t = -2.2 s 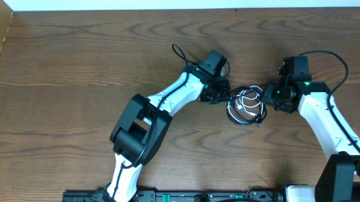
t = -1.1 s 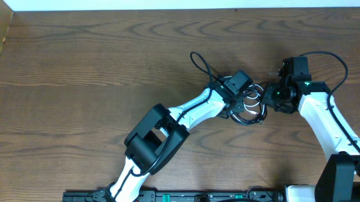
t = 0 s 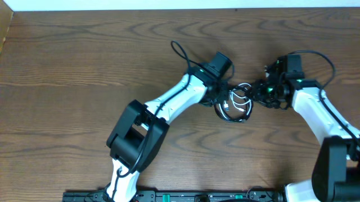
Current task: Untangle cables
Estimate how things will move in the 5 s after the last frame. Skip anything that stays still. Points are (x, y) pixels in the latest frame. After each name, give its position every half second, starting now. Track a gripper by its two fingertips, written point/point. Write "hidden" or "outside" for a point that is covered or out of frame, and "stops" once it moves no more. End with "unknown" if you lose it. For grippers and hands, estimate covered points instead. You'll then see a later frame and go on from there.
white cable: (236, 103) (232, 101) (229, 99) (218, 97) (196, 96) (204, 94) (210, 95) (208, 86) (209, 80) (197, 71) (177, 59)
black cable bundle: (234, 104) (229, 103) (226, 102) (216, 100) (196, 99) (202, 97) (210, 98) (205, 92) (205, 93) (210, 93) (217, 91)
robot's left gripper: (220, 99)/(221, 99) (217, 98)/(218, 98) (216, 99)/(217, 99) (183, 95)/(184, 95) (176, 94)/(177, 94) (196, 84)/(196, 84) (212, 75)/(213, 76) (214, 60)/(215, 60) (217, 51)/(217, 51) (201, 35)/(202, 35) (143, 13)/(144, 12)
robot's right gripper: (245, 94)/(253, 97) (241, 96)/(249, 99) (241, 96)/(241, 96) (267, 87)/(267, 87) (281, 87)/(281, 87) (274, 86)/(276, 86) (259, 81)/(261, 82) (224, 79)/(231, 80) (201, 84)/(207, 86) (204, 94)/(207, 95) (223, 101)/(226, 102)

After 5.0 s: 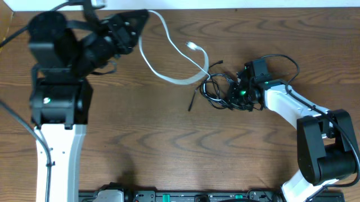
white cable: (177, 59) (145, 52) (162, 73) (178, 95) (195, 117) (198, 112) (198, 113) (197, 105) (195, 88) (193, 77) (185, 69)
black cable bundle: (217, 91) (233, 100) (239, 101) (245, 101) (251, 102) (252, 100) (253, 98) (250, 96) (233, 96) (213, 100) (213, 99)
robot's left gripper: (143, 13)/(144, 12) (81, 4)/(81, 4) (52, 11)/(53, 11) (71, 19)/(72, 19) (158, 67)/(162, 67) (194, 94)/(200, 96) (216, 99)/(229, 106) (217, 107)/(218, 107) (210, 52)/(211, 53) (202, 37)/(203, 37) outside
robot's right gripper: (223, 101)/(226, 102) (243, 110)/(245, 111) (256, 106)/(263, 110) (246, 92)/(261, 96) (255, 79)/(274, 86) (261, 80)/(283, 89) (262, 81)/(284, 90) (262, 82)/(284, 91) (253, 81)/(275, 88) (235, 78)/(254, 79) (218, 70)/(225, 57)

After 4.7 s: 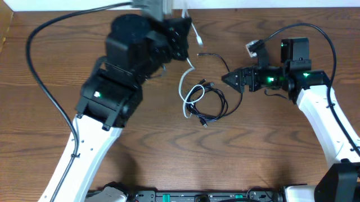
white cable: (190, 76) (182, 65) (183, 66) (187, 64) (204, 48) (247, 35) (284, 29) (333, 29) (352, 26) (348, 36) (348, 33)
robot's left gripper: (188, 18)/(189, 18) outside outside (176, 0)/outside (149, 39)/(164, 31) (158, 59)/(175, 53) (161, 60)/(178, 56) stops
robot's right gripper: (223, 78)/(237, 72) (209, 70)/(215, 53) (178, 73)/(185, 54) (180, 56)/(180, 56) (208, 20)/(208, 20) outside (294, 8)/(294, 8) outside outside (357, 25)/outside outside

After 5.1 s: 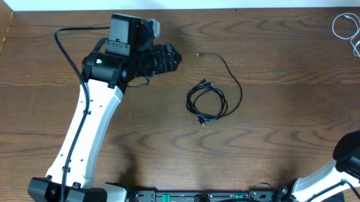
black cable bundle: (213, 99) (213, 99) (213, 99) (213, 99) (215, 101) (220, 104) stops
robot's left gripper: (165, 62)/(182, 59) (196, 89)/(211, 91) (215, 105)/(228, 108) (216, 103)/(224, 104) (216, 106)/(223, 107) (224, 113)/(231, 115) (205, 101)/(216, 104) (204, 99)/(213, 101) (205, 104)/(212, 106) (208, 102)/(212, 104) (207, 102)/(214, 105)
robot's right gripper: outside (321, 35)/(338, 51) (311, 41)/(332, 55) (310, 43)/(331, 56) (309, 44)/(331, 56) (308, 44)/(330, 57) (308, 44)/(330, 57) (307, 44)/(330, 57) (306, 45)/(329, 57) (299, 46)/(322, 57) (286, 52)/(309, 62)

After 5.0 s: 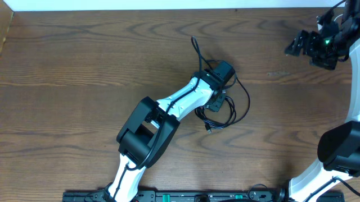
black cable bundle: (220, 105) (224, 109) (208, 62) (206, 63) (204, 64) (221, 70) (237, 77) (223, 75) stops
robot's left gripper: (207, 102)/(214, 105) (212, 104)/(213, 105) (215, 45)/(216, 45) (189, 9)/(191, 9) (184, 7)/(185, 7) outside (81, 33)/(82, 32) (152, 46)/(153, 46) (191, 60)/(202, 58) (218, 59)/(227, 54) (229, 62)/(235, 58)
robot's right gripper: (286, 52)/(309, 62) (277, 63)/(299, 71) (241, 58)/(260, 60) (221, 56)/(238, 55) (210, 60)/(223, 58) (236, 71)/(236, 71) (276, 71)/(276, 71) (237, 62)/(237, 62) (235, 61)/(235, 61) stops

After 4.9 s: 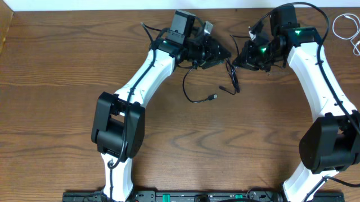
black cable bundle: (222, 75) (223, 75) (225, 75) (218, 75) (214, 77) (200, 70) (194, 66) (191, 69) (188, 71) (185, 74) (185, 74)
robot's left gripper: (225, 60)/(232, 56) (230, 65)/(235, 61) (230, 64)/(231, 63) (218, 70)/(219, 70) (212, 73)/(213, 73) (199, 57)/(200, 57) (198, 54)/(199, 54) (196, 54)/(196, 53) (175, 64)/(177, 62) (174, 79)/(178, 77) (176, 74)/(181, 72)
robot's right gripper: (234, 64)/(234, 64) (235, 64)/(235, 64) (235, 64)/(235, 64) (248, 69)/(248, 69) (227, 75)/(232, 75) (213, 77)/(220, 76) (197, 70)/(202, 67) (212, 65)/(212, 65) (213, 66)/(218, 66) (219, 67)/(228, 68) (219, 68)/(229, 69)

